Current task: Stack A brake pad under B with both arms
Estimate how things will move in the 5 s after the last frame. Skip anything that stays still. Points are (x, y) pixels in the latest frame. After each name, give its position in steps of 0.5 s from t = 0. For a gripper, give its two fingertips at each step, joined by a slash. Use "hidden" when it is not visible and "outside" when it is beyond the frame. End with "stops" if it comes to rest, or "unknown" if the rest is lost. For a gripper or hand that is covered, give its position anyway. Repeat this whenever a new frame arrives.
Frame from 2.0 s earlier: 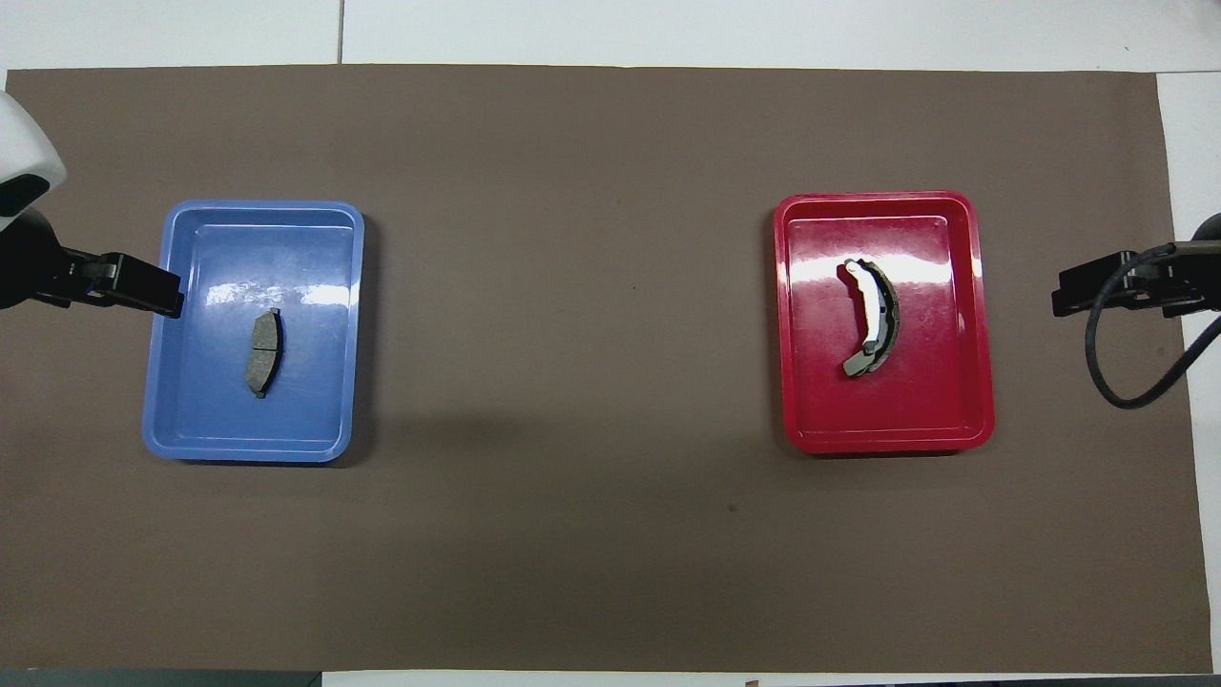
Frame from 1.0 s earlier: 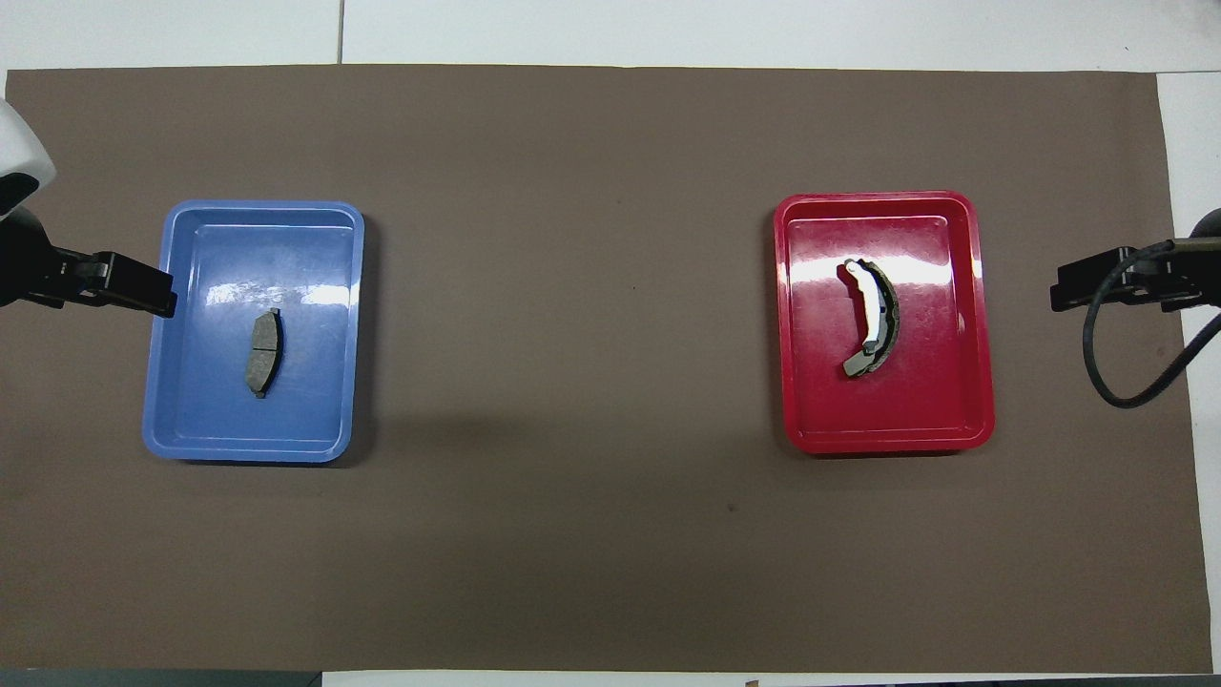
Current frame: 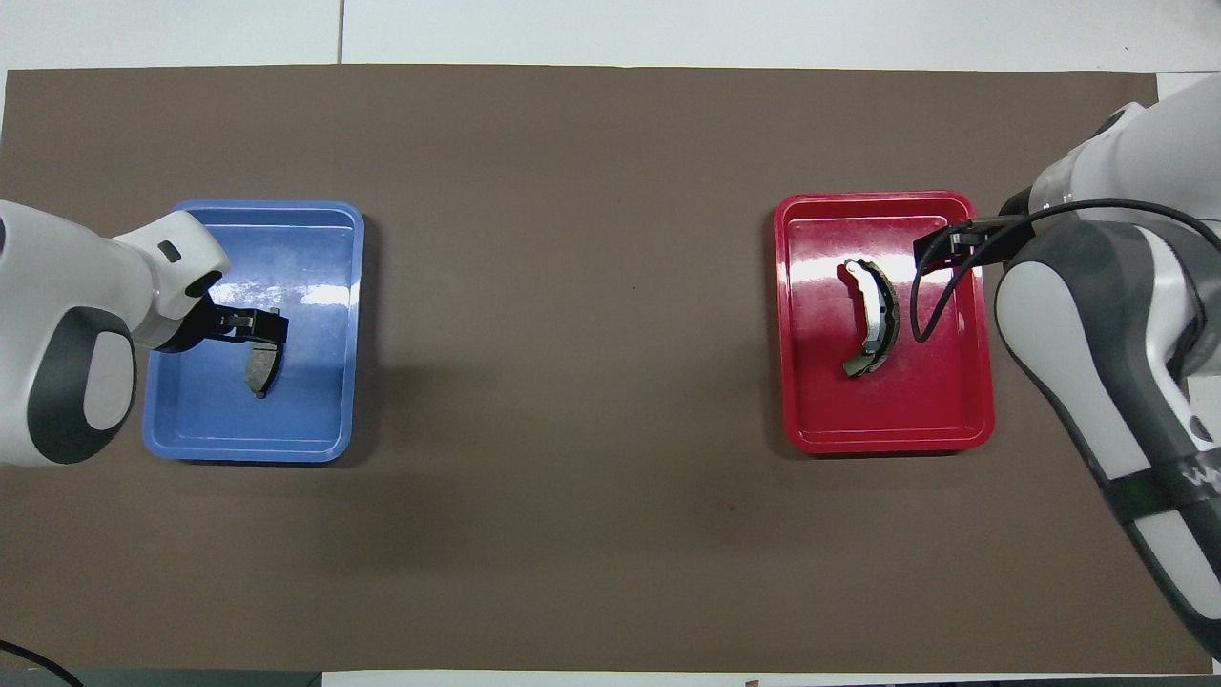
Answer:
small grey brake pad: (263, 353) (263, 353) (263, 353) (263, 353) (248, 333) (335, 308) (455, 317) (543, 342) (593, 351) (612, 352) (612, 351)
long curved brake shoe: (872, 317) (872, 317) (872, 317) (872, 317) (872, 317) (872, 317) (878, 310) (893, 295) (904, 290) stops
robot's left gripper: (272, 333)/(196, 328) (295, 342)/(228, 340) (294, 350)/(231, 350) (276, 351)/(248, 351) (255, 326)/(225, 326) (288, 274)/(254, 275) (470, 305)/(435, 310) (555, 328)/(524, 334) (605, 341)/(576, 347) (627, 352)/(600, 357) (628, 348)/(600, 353)
robot's right gripper: (1004, 263)/(923, 266) (947, 289)/(876, 293) (916, 303)/(854, 306) (907, 312)/(857, 319) (902, 320)/(859, 326) (895, 322)/(867, 326) (901, 313)/(872, 317) (914, 298)/(884, 302) (929, 293)/(898, 297) stops

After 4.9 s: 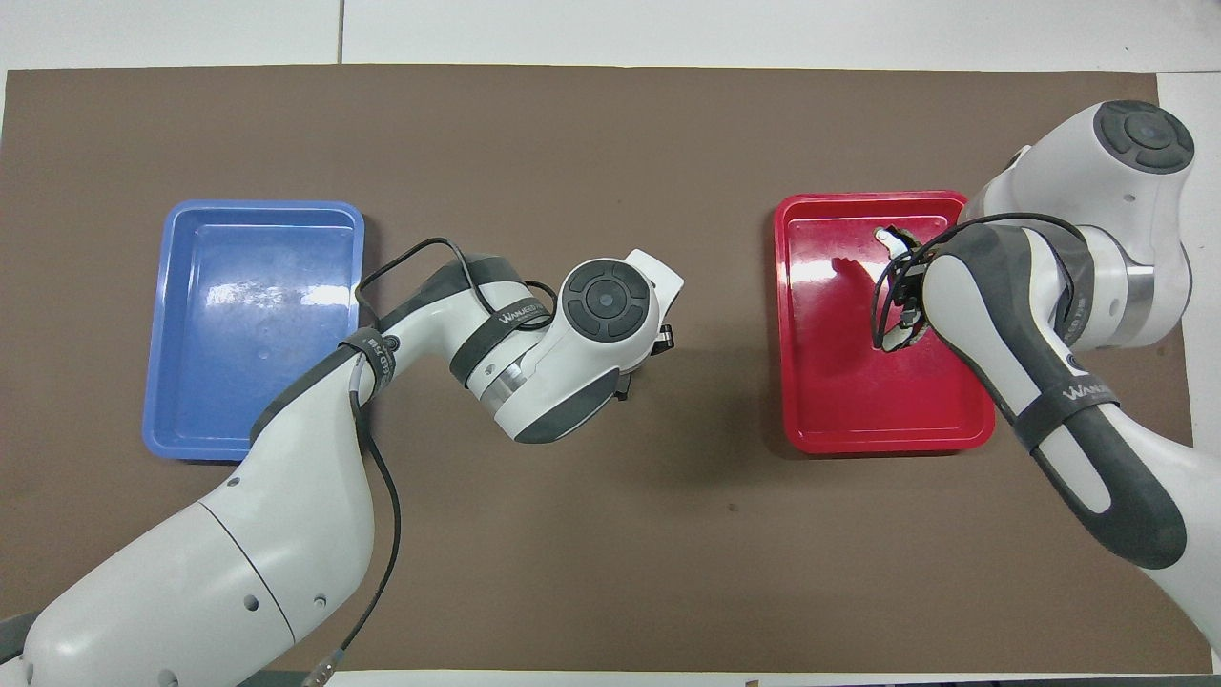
long curved brake shoe: (904, 290) (904, 290) (892, 286) (761, 293) (657, 313) (617, 332) (614, 337) (611, 342) (609, 346) stops
robot's left gripper: (628, 349)/(600, 354) (629, 306)/(563, 318) (572, 267)/(498, 278) (346, 244)/(248, 246) (196, 250)/(94, 250) (173, 259)/(65, 258) (157, 262)/(49, 264) stops
robot's right gripper: (930, 294)/(899, 297) (930, 294)/(899, 297) (919, 289)/(888, 293) (792, 284)/(759, 290) (664, 319)/(633, 324) (643, 329)/(613, 335) (640, 336)/(610, 342) (639, 339)/(610, 344) (636, 346)/(607, 352) stops

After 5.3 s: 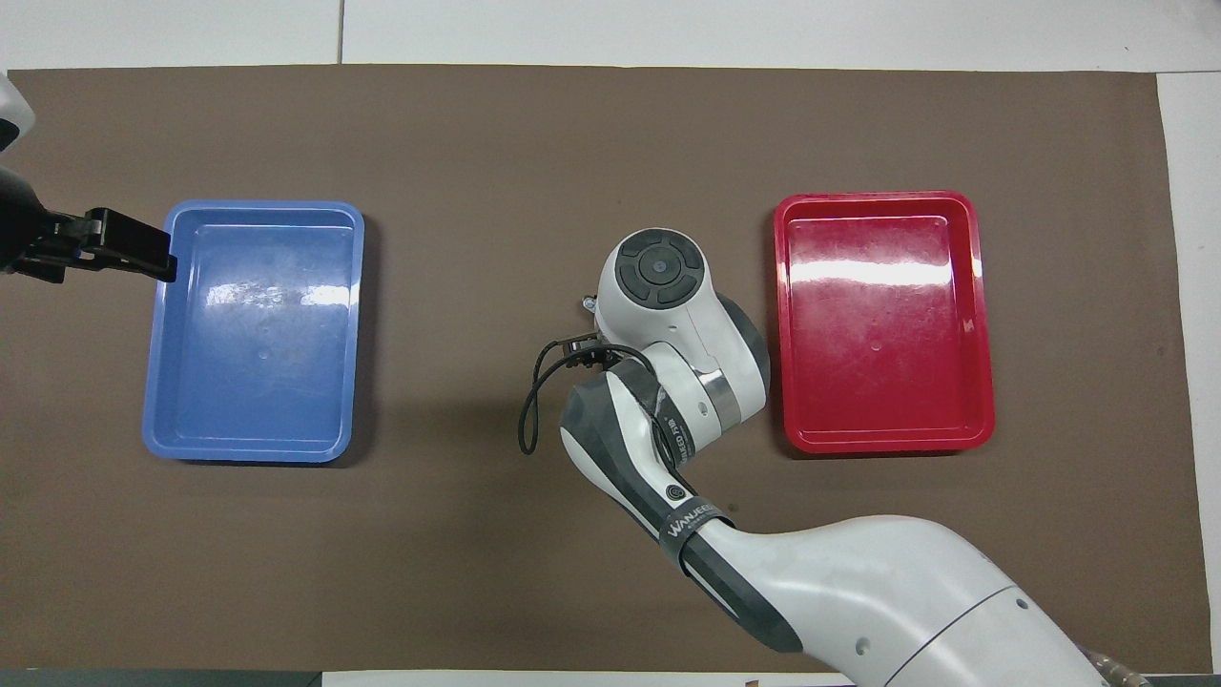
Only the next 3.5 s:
robot's right gripper: (657, 346)/(594, 359) (719, 310)/(647, 315) (943, 285)/(858, 280) (1142, 298)/(1041, 304) (1153, 310)/(1052, 317) (1162, 310)/(1059, 317) (1202, 319)/(1095, 323) (1202, 319)/(1096, 323)

